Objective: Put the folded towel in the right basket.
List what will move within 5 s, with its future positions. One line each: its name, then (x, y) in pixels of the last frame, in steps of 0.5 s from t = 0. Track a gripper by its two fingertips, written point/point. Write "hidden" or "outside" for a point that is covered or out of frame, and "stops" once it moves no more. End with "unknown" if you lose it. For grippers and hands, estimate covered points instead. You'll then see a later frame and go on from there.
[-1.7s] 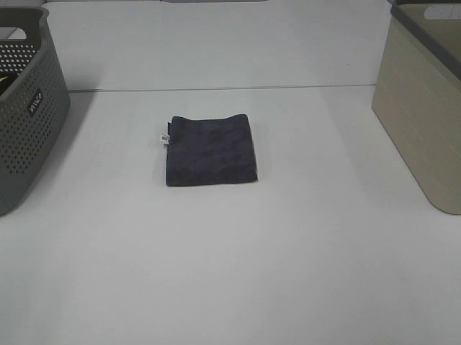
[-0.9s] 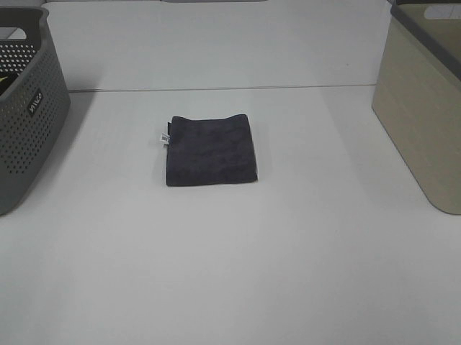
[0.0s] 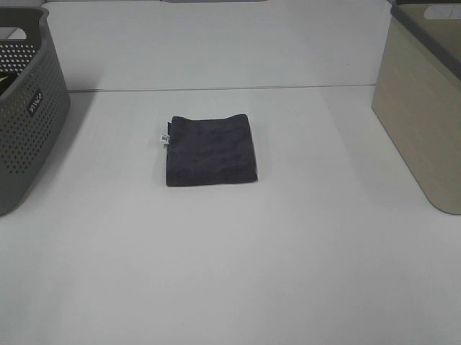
dark grey folded towel: (211, 151) (211, 151) (211, 151) (211, 151) (211, 151) (211, 151) (211, 151) (211, 151) (211, 151) (210, 151) (225, 131)
black robot gripper: outside outside outside outside outside (336, 34)/(367, 37) (310, 60)/(341, 67) (272, 100)/(302, 112) (238, 135)/(265, 150) (233, 147)/(245, 146) (238, 106)/(246, 105)

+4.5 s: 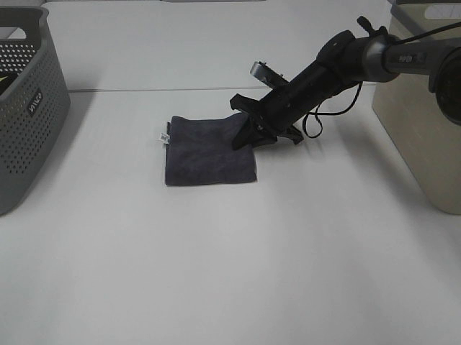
dark grey folded towel: (210, 151) (228, 125) (272, 38) (380, 29) (460, 23) hidden hidden hidden hidden hidden hidden
black robot gripper: (235, 147)/(244, 145) (238, 106)/(246, 105) outside outside outside outside outside outside outside outside outside

